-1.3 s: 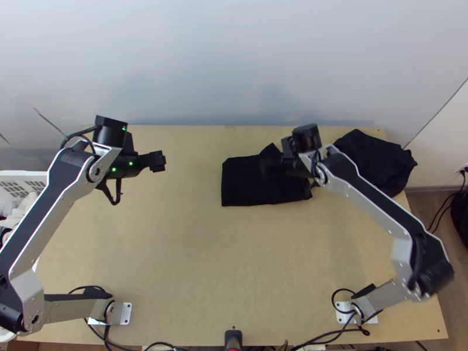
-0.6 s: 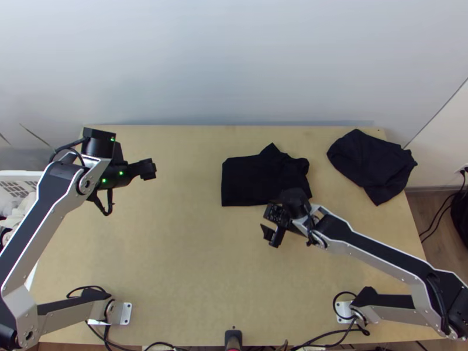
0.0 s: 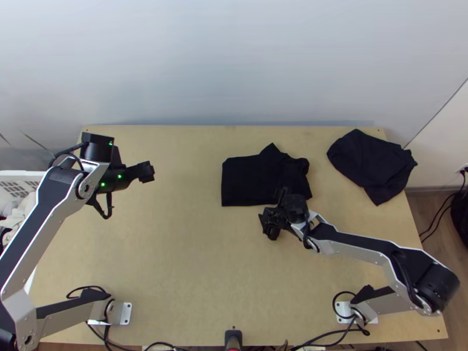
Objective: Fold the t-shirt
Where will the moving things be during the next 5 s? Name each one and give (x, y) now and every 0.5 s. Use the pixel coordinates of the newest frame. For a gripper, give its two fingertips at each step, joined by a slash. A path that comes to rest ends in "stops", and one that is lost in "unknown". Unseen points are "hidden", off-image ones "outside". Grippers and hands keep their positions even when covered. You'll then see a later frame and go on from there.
folded black t-shirt: (265, 178) (265, 178) (265, 176) (266, 168) (278, 155) (315, 134) (341, 140) (367, 146) (382, 151) (380, 154) (379, 156)
robot's left gripper: (128, 179)/(153, 172) (128, 178)/(153, 171) (128, 177)/(153, 170) (125, 175)/(150, 168) (126, 172)/(151, 165) (128, 172)/(153, 165) (132, 175)/(157, 168) (117, 179)/(142, 171) (105, 186)/(130, 177) (105, 186)/(131, 177) (110, 186)/(135, 178)
robot's right gripper: (259, 213)/(267, 190) (259, 207)/(266, 184) (256, 196)/(262, 174) (258, 175)/(259, 173) (270, 140)/(271, 138) (342, 102)/(345, 100) (448, 113)/(452, 113) (415, 133)/(418, 133) (368, 137)/(371, 137) (357, 153)/(377, 151) (370, 128)/(400, 131)

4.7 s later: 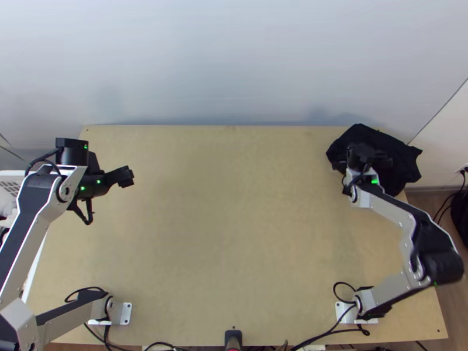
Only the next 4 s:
robot's left gripper: (107, 186)/(132, 178) (109, 187)/(135, 178) (107, 191)/(133, 182) (103, 185)/(129, 176) (73, 182)/(102, 173) (66, 212)/(97, 204) (67, 221)/(97, 212) (66, 227)/(96, 218) (76, 229)/(104, 223)
robot's right gripper: (356, 149)/(382, 148) (377, 122)/(406, 128) (366, 155)/(391, 161) (368, 126)/(396, 134) (337, 139)/(369, 142) (316, 195)/(346, 189) (322, 215)/(352, 209) (330, 213)/(361, 209) (332, 212)/(363, 209)

